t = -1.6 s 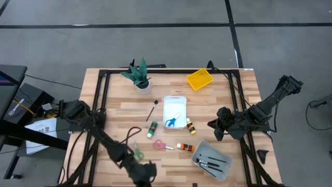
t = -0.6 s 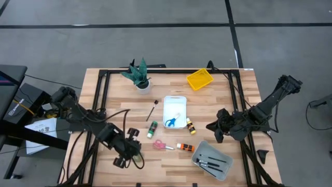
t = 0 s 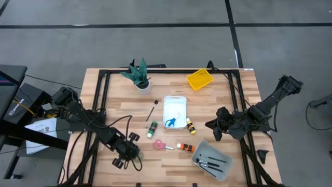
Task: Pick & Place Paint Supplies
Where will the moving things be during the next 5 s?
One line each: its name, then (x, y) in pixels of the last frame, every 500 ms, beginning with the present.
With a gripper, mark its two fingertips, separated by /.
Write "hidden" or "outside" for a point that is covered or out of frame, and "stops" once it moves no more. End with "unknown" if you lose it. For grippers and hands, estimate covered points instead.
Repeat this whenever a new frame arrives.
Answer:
green scissors: (138, 152) (138, 152) (138, 152) (138, 152) (138, 152) (138, 152) hidden (153, 151) (167, 126) (174, 105) (175, 101)
robot's left gripper: (134, 154)/(132, 157) (133, 159)/(131, 161) (136, 157)/(133, 159) (136, 158)/(133, 159) (137, 156)/(135, 157) (137, 155)/(137, 155) (144, 153)/(144, 154) (154, 156)/(154, 156) (175, 134)/(175, 134) (181, 101)/(181, 101) (183, 105)/(183, 105)

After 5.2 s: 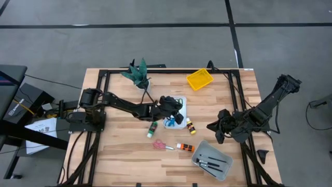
green scissors: (176, 103) (175, 107) (175, 110) (176, 111) stops
robot's left gripper: (182, 106)/(182, 106) (179, 108)/(179, 108) (179, 111)/(179, 111) (178, 111)/(178, 111) (180, 110)/(181, 111) (183, 117)/(183, 118) (171, 128)/(171, 129) (150, 147)/(151, 149) (152, 135)/(156, 141) (148, 133)/(153, 138) (146, 133)/(151, 137)

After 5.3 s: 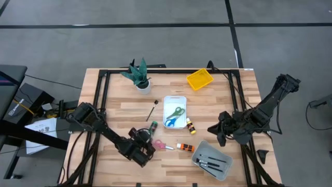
green paint bottle: (152, 129) (153, 129) (153, 129) (153, 130) (152, 131) (149, 132) (153, 134) (171, 108) (180, 97) (182, 98) (183, 101)
robot's left gripper: (147, 134)/(152, 139) (147, 138)/(152, 143) (151, 120)/(156, 124) (150, 122)/(155, 125) (150, 124)/(156, 127) (150, 127)/(154, 129) (154, 127)/(158, 128) (169, 102)/(170, 100) (179, 90)/(179, 88) (180, 92)/(180, 89) (183, 95)/(183, 93)
robot's right gripper: (208, 130)/(208, 129) (208, 129)/(208, 128) (208, 129)/(208, 128) (208, 128)/(208, 127) (208, 128)/(208, 127) (208, 128)/(208, 127) (208, 136)/(208, 134) (198, 126)/(199, 122) (191, 110)/(196, 102) (189, 107)/(193, 100) (187, 111)/(189, 105)

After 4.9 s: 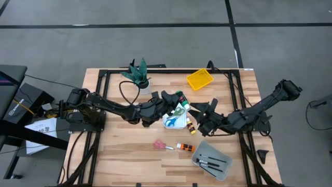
green paint bottle: (183, 100) (184, 104) (185, 107) (186, 104) (191, 103) (194, 102) (198, 92) (202, 69) (203, 68) (203, 72) (204, 72)
robot's left gripper: (182, 95)/(182, 92) (184, 98)/(185, 96) (185, 100)/(185, 98) (183, 96)/(184, 93) (166, 83)/(169, 83) (156, 95)/(158, 99) (155, 96)/(158, 101) (152, 95)/(154, 103) (150, 87)/(155, 94) (149, 82)/(154, 89) (149, 81)/(154, 87)
robot's right gripper: (188, 110)/(190, 104) (187, 113)/(188, 108) (186, 116)/(186, 113) (187, 112)/(188, 109) (193, 101)/(196, 96) (194, 107)/(196, 104) (193, 92)/(196, 90) (199, 65)/(202, 63) (201, 66)/(204, 64) (203, 71)/(205, 69) (201, 70)/(204, 69)

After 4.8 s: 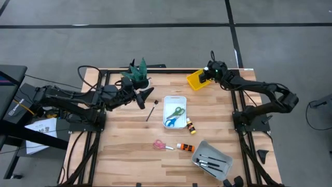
robot's right gripper: (203, 70)/(206, 68) (200, 70)/(203, 69) (202, 69)/(204, 68) (202, 72)/(205, 71) (204, 71)/(206, 70) (202, 72)/(205, 71) (202, 72)/(205, 71) (201, 70)/(207, 68) (205, 72)/(210, 70) (205, 84)/(209, 81) (205, 84)/(209, 82)

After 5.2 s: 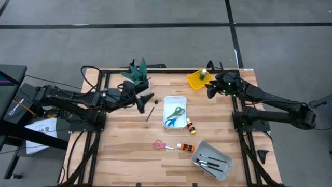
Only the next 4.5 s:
robot's left gripper: (149, 86)/(154, 93) (146, 109)/(149, 116) (142, 119)/(146, 125) (141, 120)/(145, 126) (139, 114)/(142, 119) (137, 113)/(140, 118) (138, 118)/(140, 124) (143, 118)/(145, 123) (147, 116)/(150, 120) (145, 119)/(146, 120)

